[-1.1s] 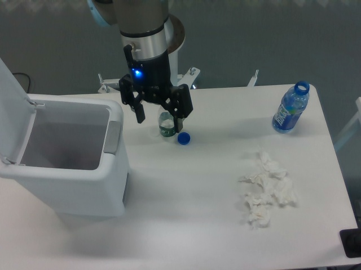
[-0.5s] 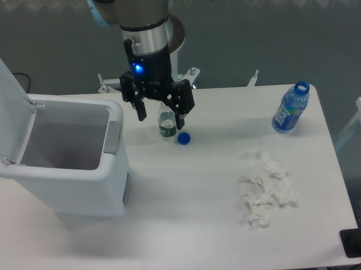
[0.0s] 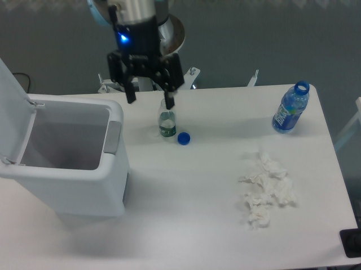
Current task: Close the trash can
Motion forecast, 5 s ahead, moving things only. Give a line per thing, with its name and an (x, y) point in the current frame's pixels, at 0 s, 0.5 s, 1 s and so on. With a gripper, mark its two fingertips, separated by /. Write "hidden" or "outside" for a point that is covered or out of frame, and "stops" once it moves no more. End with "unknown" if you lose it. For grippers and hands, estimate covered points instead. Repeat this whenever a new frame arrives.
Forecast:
white trash can lid: (7, 110) (7, 110) (7, 110) (7, 110) (7, 110) (7, 110) (7, 110) (8, 109) (17, 111) (30, 117) (38, 122)
gripper: (172, 108)/(136, 103) (127, 81)/(95, 76) (60, 59)/(29, 46) (19, 43)/outside outside outside outside outside outside (31, 106)/(4, 92) (58, 114)/(28, 102)

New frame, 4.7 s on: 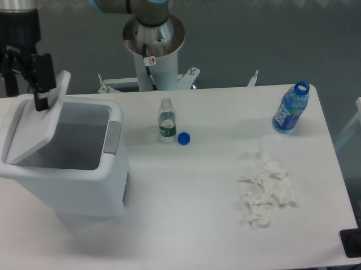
white trash can lid: (37, 120) (40, 123) (45, 126) (50, 129) (53, 131) (55, 132) (56, 134) stops
gripper: (42, 110)/(14, 97) (68, 116)/(37, 105) (88, 119)/(55, 110) (105, 123)/(71, 115) (116, 131)/(81, 124) (128, 136)/(92, 130) (133, 144)/(97, 137) (137, 146)/(100, 140) (137, 149)/(101, 142) (140, 147)/(103, 141) (183, 131)/(142, 130)

